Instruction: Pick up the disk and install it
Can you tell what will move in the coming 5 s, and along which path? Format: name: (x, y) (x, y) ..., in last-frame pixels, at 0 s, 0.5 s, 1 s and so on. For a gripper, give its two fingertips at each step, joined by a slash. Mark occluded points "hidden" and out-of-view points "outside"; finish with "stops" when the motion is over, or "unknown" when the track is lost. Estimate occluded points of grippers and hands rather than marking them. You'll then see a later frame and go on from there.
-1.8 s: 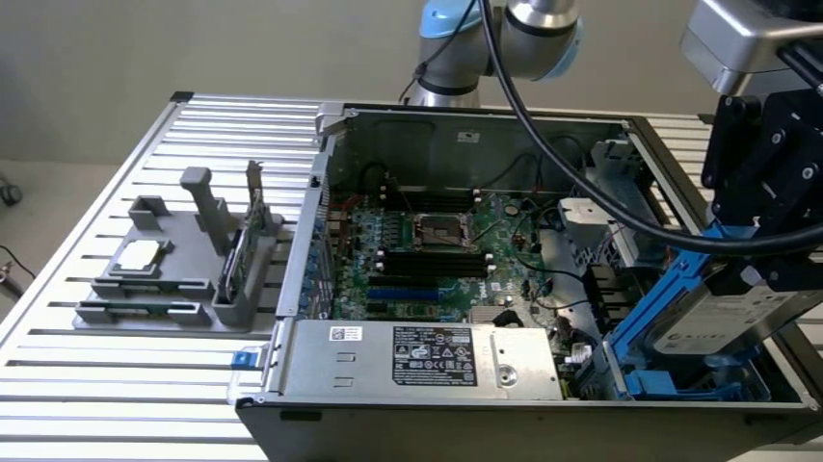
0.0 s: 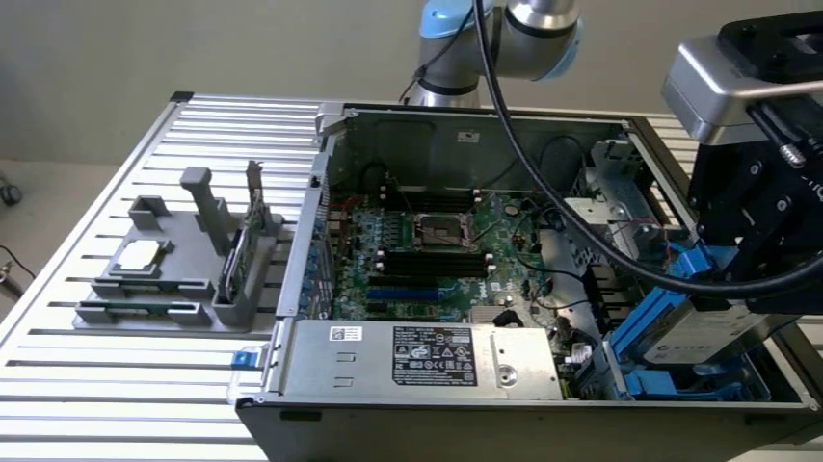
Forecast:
hard disk in blue caddy: (694, 322) (686, 330) (678, 340) (669, 350) (663, 357) (658, 364) stops
gripper: (692, 282)/(708, 311) (687, 289)/(702, 319) (681, 297)/(696, 326) (677, 300)/(692, 332) (675, 297)/(694, 337) (681, 298)/(701, 339) (701, 300)/(721, 340) (709, 299)/(730, 339) stops

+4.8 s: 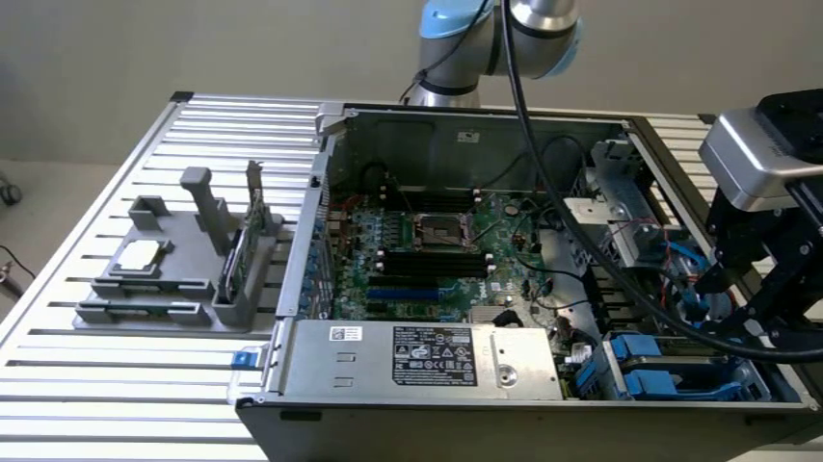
gripper: (709, 297)/(729, 337) (709, 297)/(729, 336) (711, 299)/(729, 336) (716, 304)/(727, 332) (720, 307)/(728, 332) (721, 312)/(726, 327) (715, 312)/(719, 327) stops

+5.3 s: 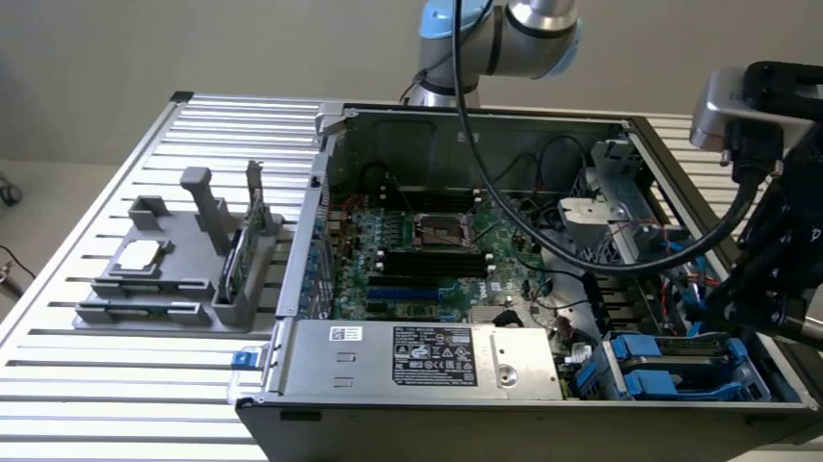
gripper: (720, 316)/(718, 329) (718, 318)/(716, 331) (712, 319)/(709, 332) (710, 321)/(705, 333) (711, 323)/(705, 334) (712, 325)/(705, 335) (713, 327)/(704, 336) (713, 329)/(704, 337) (714, 332)/(703, 339) stops

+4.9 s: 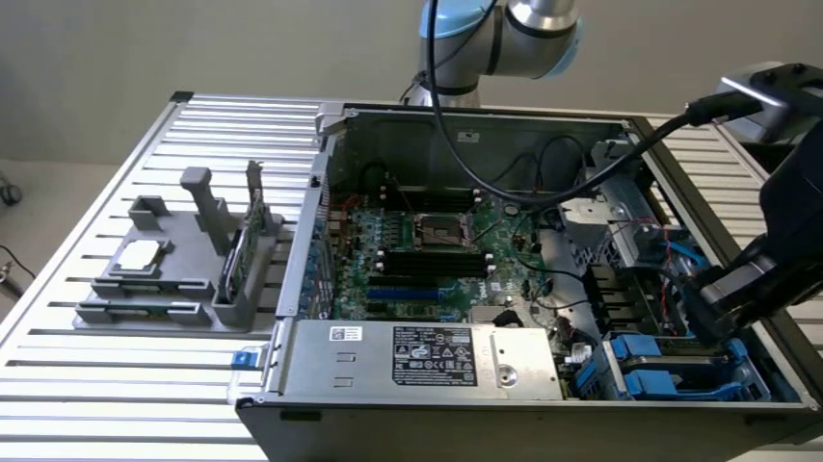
gripper: (715, 336)/(702, 342) (714, 339)/(701, 343) (716, 340)/(702, 344) (729, 339)/(715, 342) (755, 337)/(742, 341) (766, 332)/(752, 335) (764, 330)/(750, 332) (763, 332)/(748, 334) (759, 333)/(744, 334) (754, 334)/(739, 334) (750, 336)/(734, 335)

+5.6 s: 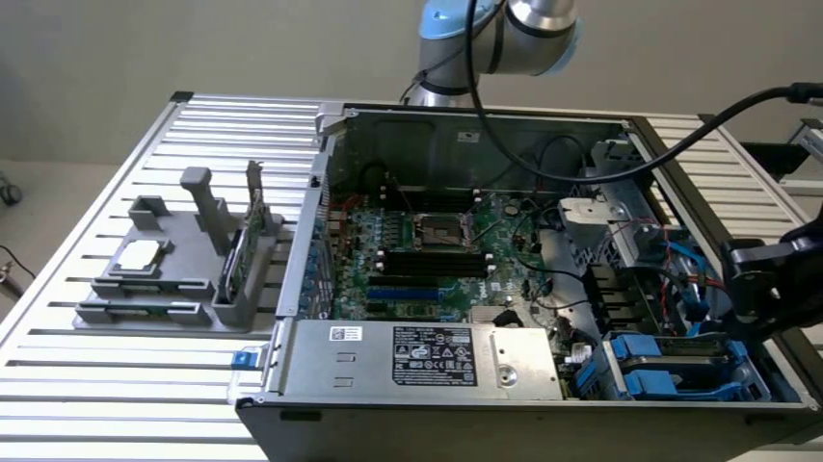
gripper: (747, 337)/(731, 335) (745, 338)/(729, 335) (744, 339)/(728, 335) (742, 340)/(726, 335) (741, 342)/(725, 336) (739, 343)/(722, 336) (736, 345)/(720, 338) stops

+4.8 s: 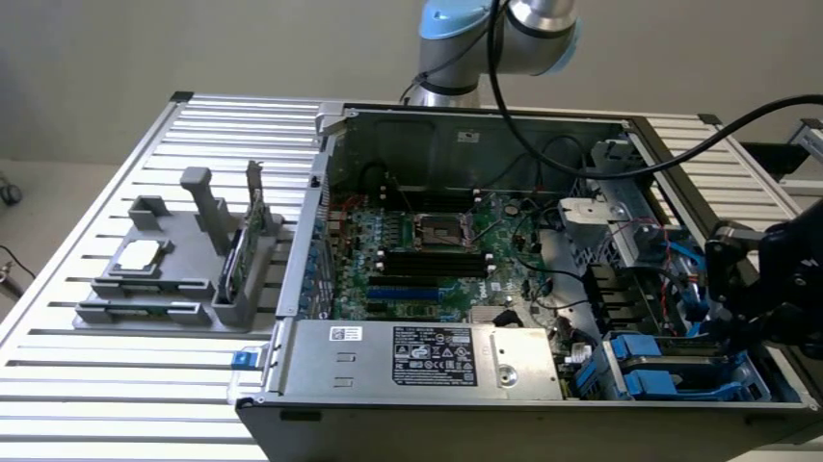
gripper: (733, 347)/(718, 337) (733, 345)/(718, 335) (733, 340)/(719, 330) (732, 335)/(718, 326) (733, 334)/(717, 322) (738, 336)/(714, 318) stops

